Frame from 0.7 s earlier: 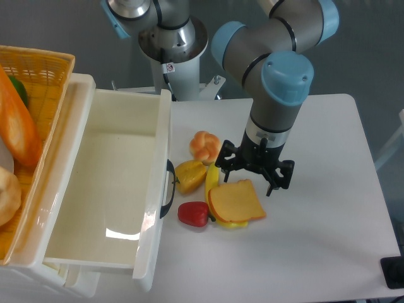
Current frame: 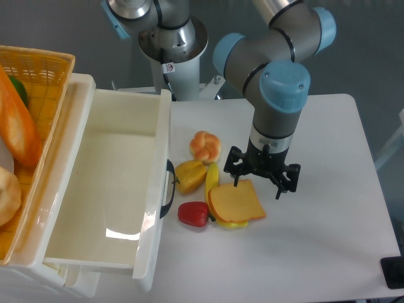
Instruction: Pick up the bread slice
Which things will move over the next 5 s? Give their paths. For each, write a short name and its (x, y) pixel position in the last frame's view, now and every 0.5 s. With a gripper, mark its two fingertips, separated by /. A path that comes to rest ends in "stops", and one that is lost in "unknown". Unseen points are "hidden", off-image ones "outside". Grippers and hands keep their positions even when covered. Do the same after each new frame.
gripper: (276, 195)/(238, 183) (271, 201)/(235, 191) (265, 205)/(231, 197) (248, 205)/(215, 197) (234, 206)/(201, 198) (234, 205)/(202, 197) (236, 205)/(204, 196) (236, 205)/(204, 196) (233, 205)/(206, 197) (227, 205)/(212, 200) (221, 202)/(221, 202)

